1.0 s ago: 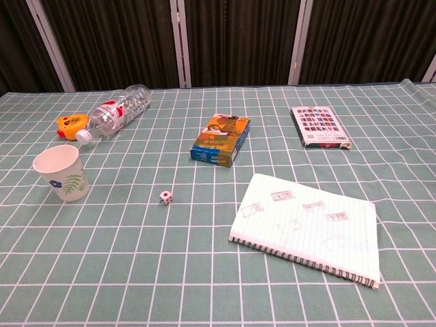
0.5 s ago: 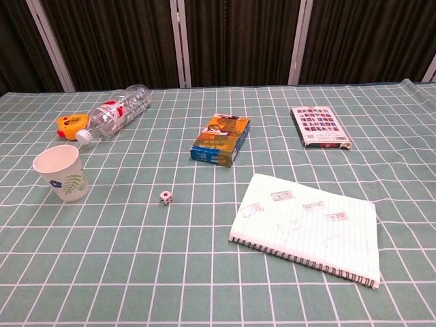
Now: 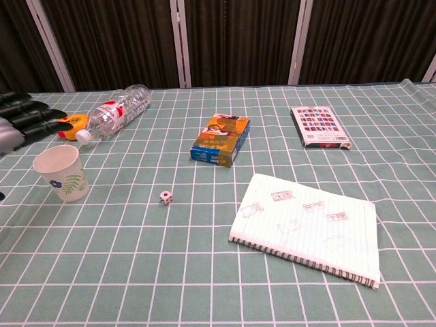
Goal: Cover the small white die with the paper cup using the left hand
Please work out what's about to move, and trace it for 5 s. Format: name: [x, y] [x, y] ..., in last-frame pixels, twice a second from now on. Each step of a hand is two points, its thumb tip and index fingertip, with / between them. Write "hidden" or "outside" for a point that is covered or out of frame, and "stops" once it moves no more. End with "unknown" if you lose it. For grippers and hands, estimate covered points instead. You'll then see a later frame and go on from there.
paper cup with floral print: [63, 173] [63, 173] [63, 173] [56, 168] [60, 167] [66, 174] [68, 180] [64, 185] [58, 190] [70, 167] [119, 144]
left robot hand: [3, 197]/[72, 127] [31, 196]/[112, 149] [45, 192]/[108, 161] [46, 181]/[66, 156] [58, 181]/[67, 153] [61, 184]/[79, 130] [53, 193]/[97, 132] [61, 212]/[110, 160] [59, 215]/[89, 183] [81, 180]/[93, 149] [129, 146]/[128, 114]

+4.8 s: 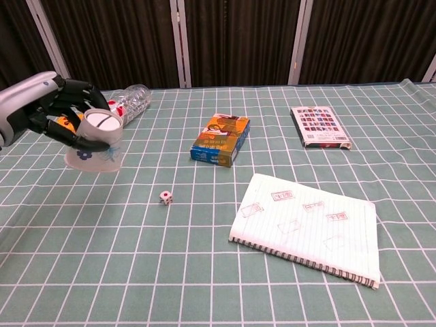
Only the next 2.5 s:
paper cup with floral print: [96, 142] [155, 147] [163, 165] [172, 180] [170, 184] [170, 184]
left robot hand: [108, 146]/[109, 112] [161, 146]/[157, 117] [171, 165]/[169, 137] [178, 181]/[182, 149] [136, 148]/[131, 76] outside

